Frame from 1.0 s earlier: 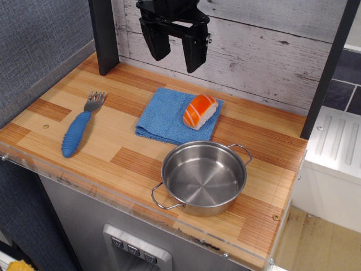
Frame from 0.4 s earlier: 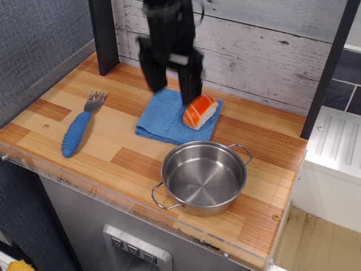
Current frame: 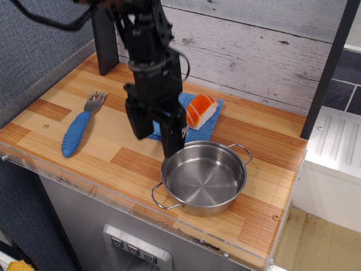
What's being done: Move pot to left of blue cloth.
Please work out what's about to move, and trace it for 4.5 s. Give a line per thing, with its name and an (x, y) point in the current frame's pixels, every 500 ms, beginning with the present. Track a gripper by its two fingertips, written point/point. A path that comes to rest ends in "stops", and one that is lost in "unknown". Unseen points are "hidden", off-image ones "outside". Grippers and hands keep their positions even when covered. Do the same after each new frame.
steel pot: (204, 178) (204, 178) (209, 182) (194, 114) (146, 85) (132, 85) (145, 98) (146, 106) stops
blue cloth: (179, 118) (179, 118) (179, 118) (179, 118) (179, 118) (187, 122) (199, 129) (205, 134) stops
toy salmon sushi: (200, 112) (200, 112) (200, 112) hidden (200, 112) (208, 116) (221, 123) (228, 127) stops
black robot gripper: (143, 137)/(172, 155) (157, 155)/(179, 173) (171, 166)/(179, 171) (158, 100)/(165, 103) (113, 76)/(119, 79) (100, 78)/(106, 81) (115, 90)/(121, 93) (114, 89)/(125, 93) (111, 32)/(144, 44) (122, 36)/(155, 49)

